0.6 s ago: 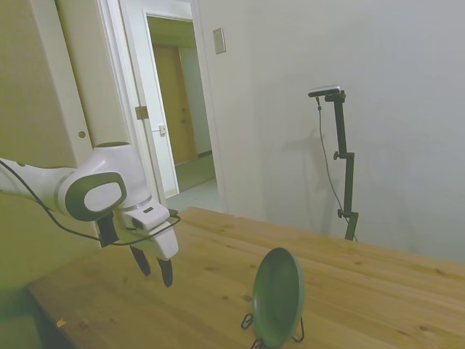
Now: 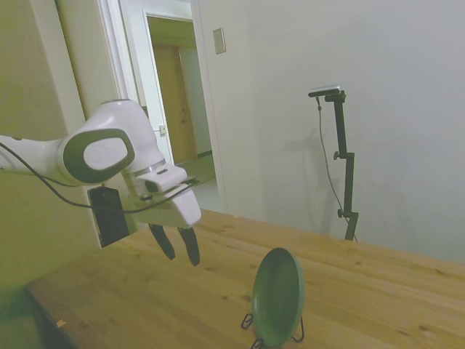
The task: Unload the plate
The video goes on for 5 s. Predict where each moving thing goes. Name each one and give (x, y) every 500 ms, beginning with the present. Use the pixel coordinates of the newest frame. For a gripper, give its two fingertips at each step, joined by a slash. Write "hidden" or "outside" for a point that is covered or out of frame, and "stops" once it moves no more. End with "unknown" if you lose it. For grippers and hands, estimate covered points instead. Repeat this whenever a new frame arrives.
green plate: (278, 297) (278, 297) (278, 297) (278, 297) (278, 297) (278, 297) (278, 297) (280, 294) (283, 286) (284, 233) (283, 219)
gripper: (195, 263)/(173, 257) (247, 252)/(216, 250) (299, 258)/(262, 258) (314, 252)/(276, 254) (317, 263)/(280, 266) (324, 264)/(286, 270) (319, 270)/(292, 275) (311, 274)/(298, 277) (306, 268)/(305, 268) (306, 213)/(306, 213) (309, 208)/(309, 208)

